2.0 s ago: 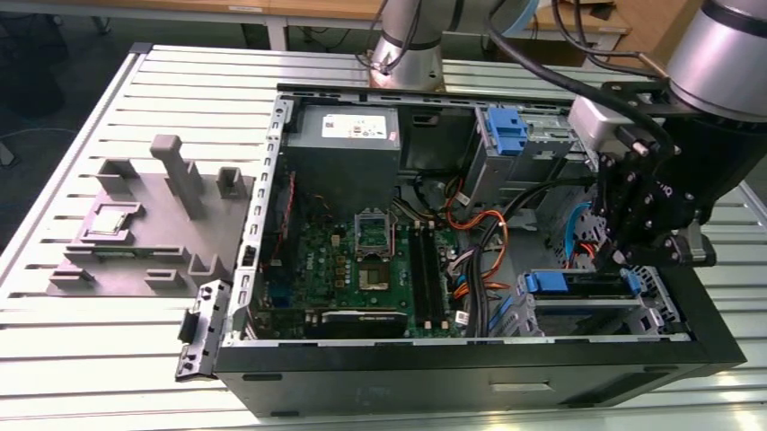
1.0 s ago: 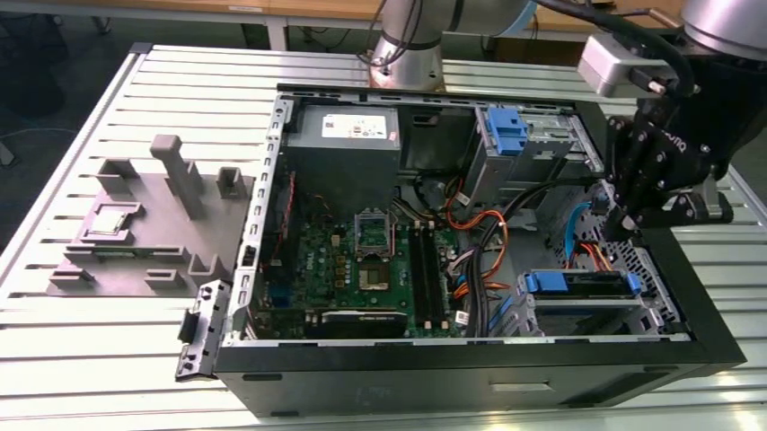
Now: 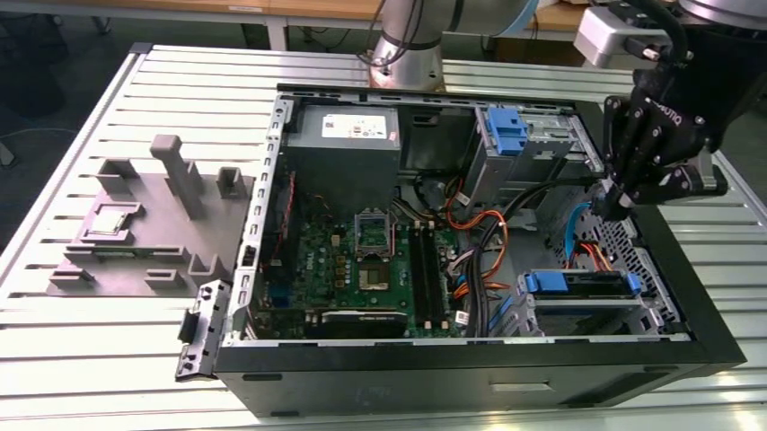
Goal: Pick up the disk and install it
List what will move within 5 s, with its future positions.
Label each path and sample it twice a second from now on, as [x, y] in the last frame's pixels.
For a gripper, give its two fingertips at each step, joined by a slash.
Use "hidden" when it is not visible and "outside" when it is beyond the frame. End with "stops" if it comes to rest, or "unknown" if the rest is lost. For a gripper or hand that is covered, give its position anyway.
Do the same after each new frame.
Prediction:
gripper: [612, 216]/[613, 216] [608, 207]/[608, 207] [606, 197]/[606, 197] [602, 193]/[602, 194] [599, 193]/[599, 194] [599, 197]/[600, 198] [599, 201]/[602, 207] [597, 208]/[600, 213] [593, 213]/[598, 219] [591, 216]/[597, 226] [593, 220]/[596, 224]

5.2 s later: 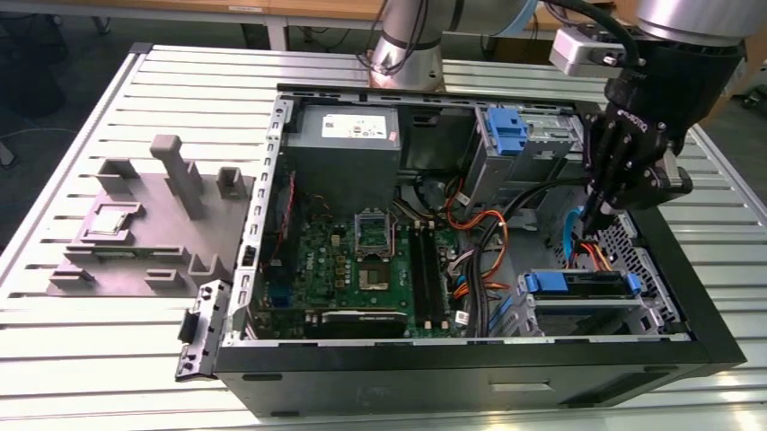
gripper: [593, 221]/[596, 225] [594, 227]/[597, 231] [593, 231]/[595, 236] [589, 232]/[591, 236] [592, 235]/[594, 239] [594, 244]/[597, 249] [595, 252]/[598, 257] [596, 257]/[599, 262] [595, 258]/[597, 263] [594, 259]/[596, 264] [595, 264]/[597, 269]

